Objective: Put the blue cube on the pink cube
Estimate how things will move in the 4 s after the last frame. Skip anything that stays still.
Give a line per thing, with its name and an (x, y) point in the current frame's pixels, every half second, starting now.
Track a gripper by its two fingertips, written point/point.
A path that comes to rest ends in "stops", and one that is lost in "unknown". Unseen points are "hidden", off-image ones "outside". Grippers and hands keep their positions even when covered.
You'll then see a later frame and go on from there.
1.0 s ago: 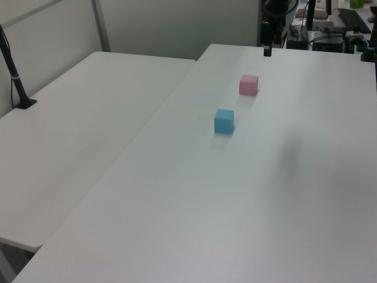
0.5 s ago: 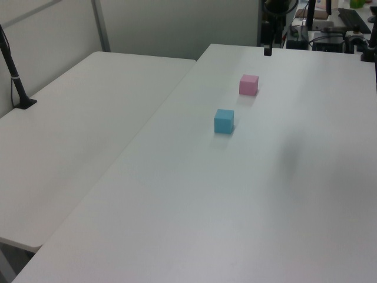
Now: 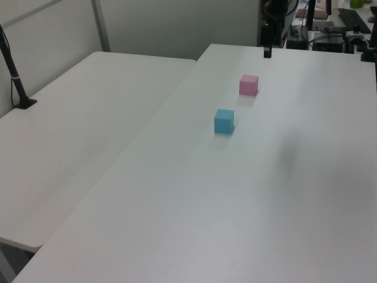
blue cube: (224, 121) (224, 121) (224, 121) (223, 122) (221, 115) (240, 78) (249, 67) (249, 71) (249, 71)
gripper: (276, 46)/(268, 58) (253, 77)/(245, 89) (240, 102)/(232, 115) (230, 118)/(224, 131) (225, 113)/(220, 122) (246, 75)/(241, 83) (254, 66)/(250, 74) (255, 68)/(251, 77) (258, 53)/(252, 65)

